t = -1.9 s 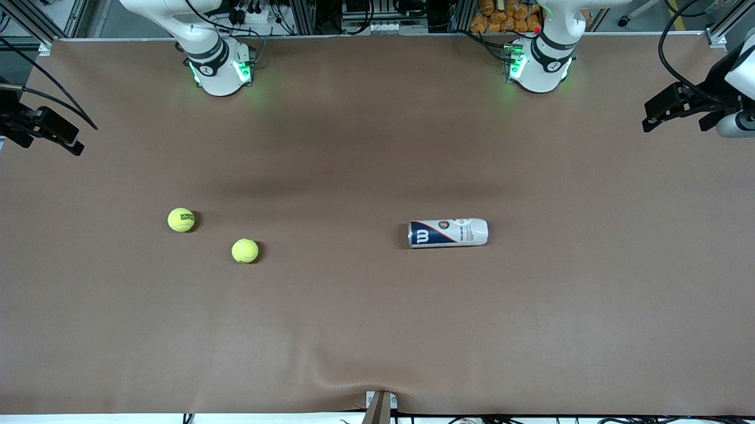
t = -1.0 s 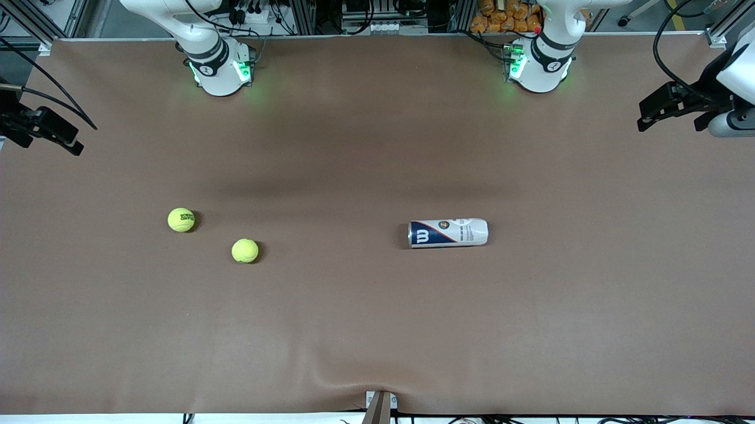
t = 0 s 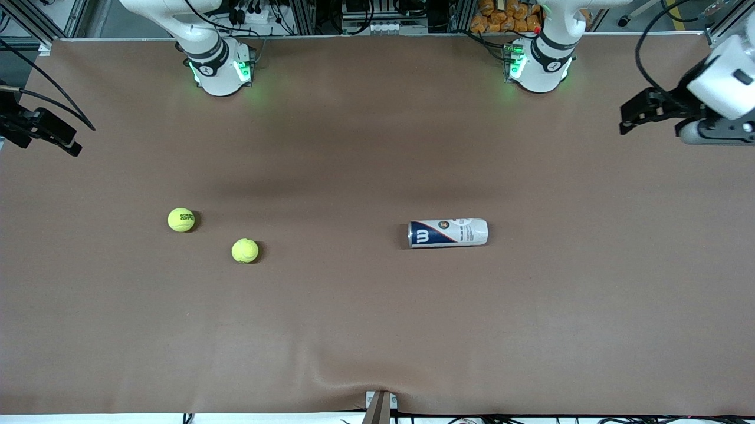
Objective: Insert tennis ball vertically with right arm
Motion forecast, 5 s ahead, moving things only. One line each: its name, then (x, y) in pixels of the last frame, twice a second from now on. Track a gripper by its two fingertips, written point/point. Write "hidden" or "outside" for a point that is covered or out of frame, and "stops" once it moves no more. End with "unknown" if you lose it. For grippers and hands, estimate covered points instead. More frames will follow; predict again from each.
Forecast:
yellow tennis ball: (245, 251) (245, 251) (245, 251) (245, 251) (245, 251) (245, 251) (245, 251) (245, 251) (245, 251) (235, 251) (199, 243)
robot's left gripper: (622, 131)/(674, 132) (599, 138)/(649, 141) (614, 142)/(665, 142) (602, 152)/(653, 155) (494, 187)/(536, 197) (464, 199)/(497, 215) (461, 209)/(486, 231) (467, 213)/(484, 241) (458, 211)/(470, 240) (463, 215)/(472, 244) (463, 215)/(469, 245)
robot's right gripper: (31, 145)/(78, 152) (32, 145)/(78, 153) (36, 147)/(82, 154) (92, 172)/(135, 175) (138, 196)/(179, 197) (201, 221)/(237, 225) (224, 240)/(256, 244) (229, 245)/(260, 245) (233, 245)/(257, 246) (227, 247)/(248, 248) (184, 237)/(209, 239)

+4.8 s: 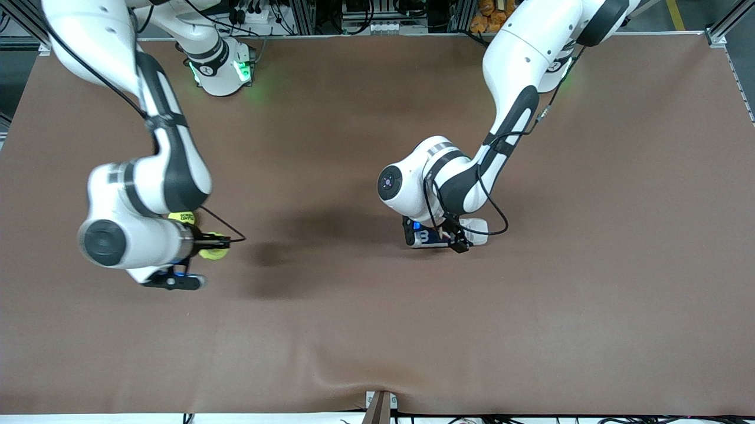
yellow tennis ball: (214, 245) (166, 239) (132, 231) stops
white and blue tennis ball can: (448, 233) (448, 233) (448, 233) (448, 233) (448, 233) (448, 233) (448, 233) (448, 233) (437, 231) (407, 231) (370, 233)
robot's left gripper: (463, 215)/(470, 244) (464, 215)/(469, 245) (467, 215)/(471, 245) (470, 217)/(475, 246) (470, 216)/(476, 245) (470, 216)/(476, 245) (471, 218)/(477, 245) (472, 220)/(477, 244) (465, 219)/(469, 243) (431, 213)/(435, 236) (387, 227)/(396, 249)
robot's right gripper: (200, 239)/(224, 241) (154, 233)/(181, 236) (120, 224)/(148, 229) stops

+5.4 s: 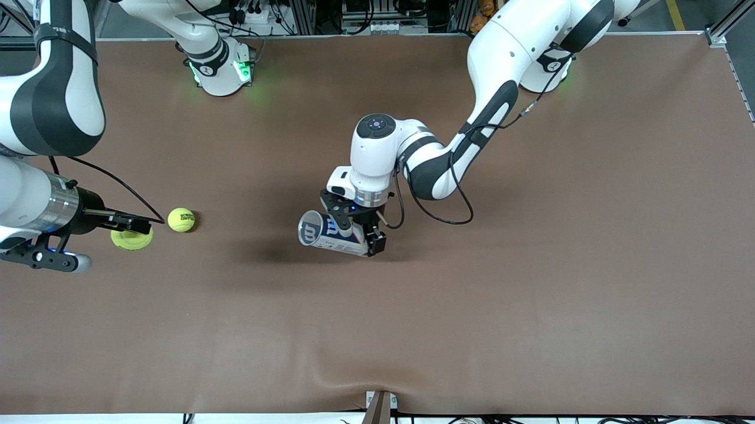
yellow tennis ball: (132, 231) (131, 231) (131, 231) (130, 231) (130, 231) (130, 231) (151, 229) (198, 227) (259, 221) (301, 222) (327, 226)
white and blue tennis ball can: (336, 234) (326, 233) (320, 233) (327, 237) (331, 237) stops
robot's left gripper: (357, 233)/(370, 254) (332, 232)/(349, 252) (323, 234)/(341, 253) (327, 239)/(343, 258) stops
robot's right gripper: (120, 224)/(147, 229) (120, 224)/(147, 229) (119, 224)/(146, 229) (119, 224)/(146, 229) (119, 224)/(146, 229) (119, 224)/(146, 229) (128, 223)/(155, 229) (192, 213)/(218, 222) (252, 210)/(275, 221) (302, 209)/(324, 222) (318, 213)/(340, 226)

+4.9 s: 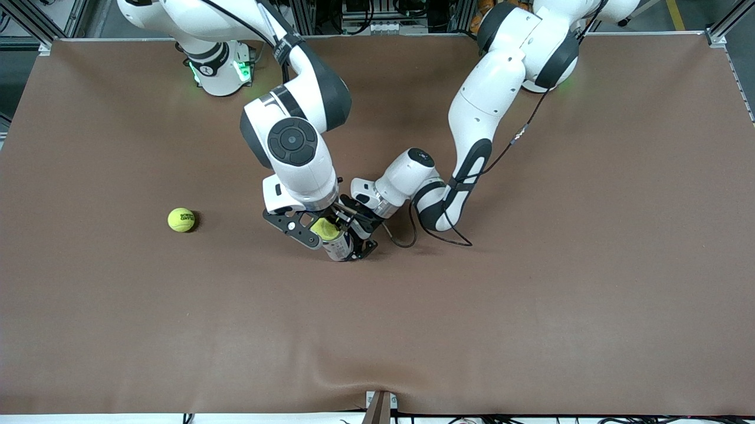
yellow tennis ball: (327, 226) (331, 233) (336, 241) stops
robot's right gripper: (318, 213)/(339, 226) (318, 213)/(340, 226) (313, 209)/(345, 228) (269, 211)/(304, 227) (170, 219)/(209, 228) (88, 221)/(129, 224) (118, 229)/(154, 230) (134, 229)/(168, 231) (149, 227)/(181, 228) (155, 222)/(186, 223) (159, 220)/(190, 222)

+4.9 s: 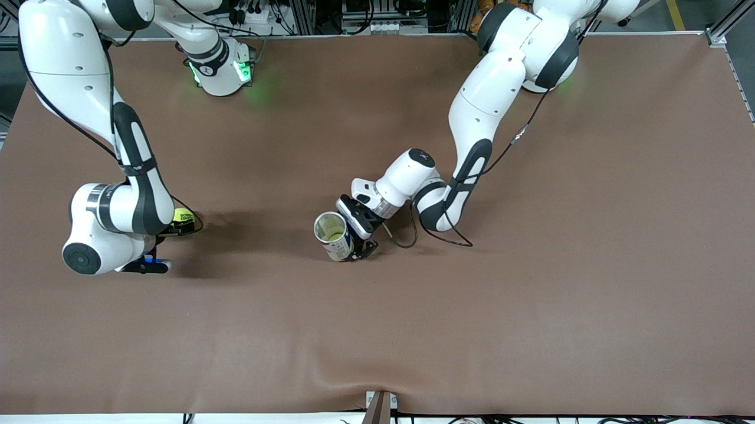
yellow tennis ball with black logo: (181, 220) (182, 220) (180, 220) (154, 218) (142, 212) (184, 207) (244, 212) (306, 218) (326, 225) (331, 234) (333, 236)
robot's right gripper: (159, 220)/(189, 222) (164, 219)/(194, 220) (169, 220)/(189, 219) (141, 219)/(164, 216) (126, 212)/(153, 210) (169, 202)/(196, 208) (232, 205)/(256, 217) (297, 209)/(319, 224) (315, 211)/(335, 225) (311, 212)/(339, 231) (303, 214)/(333, 236)

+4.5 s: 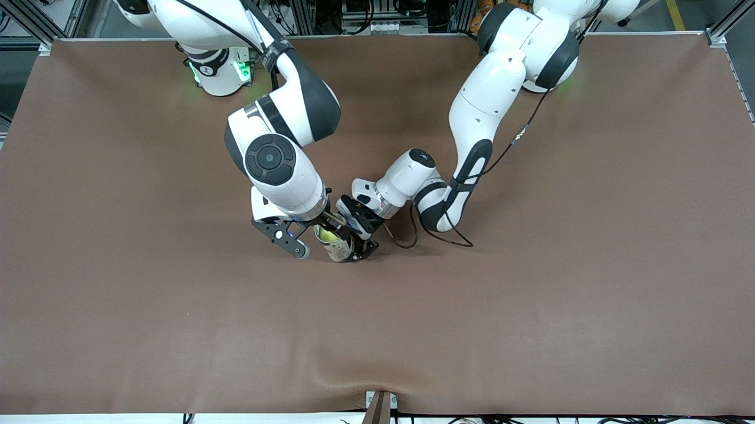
robot's left gripper: (330, 239)/(346, 260) (331, 240)/(346, 260) (332, 238)/(350, 261) (336, 240)/(354, 264) (347, 236)/(366, 260) (357, 221)/(376, 243) (369, 216)/(390, 238) (369, 212)/(393, 232) (385, 217)/(412, 235) (416, 220)/(449, 232) (442, 206)/(483, 210)
robot's right gripper: (310, 211)/(339, 232) (299, 214)/(329, 236) (196, 198)/(232, 218) (86, 194)/(127, 209) (68, 195)/(110, 208) (68, 195)/(111, 208) (63, 198)/(106, 209) (57, 184)/(99, 187) (58, 173)/(101, 175) (28, 163)/(75, 165) (23, 144)/(72, 145)

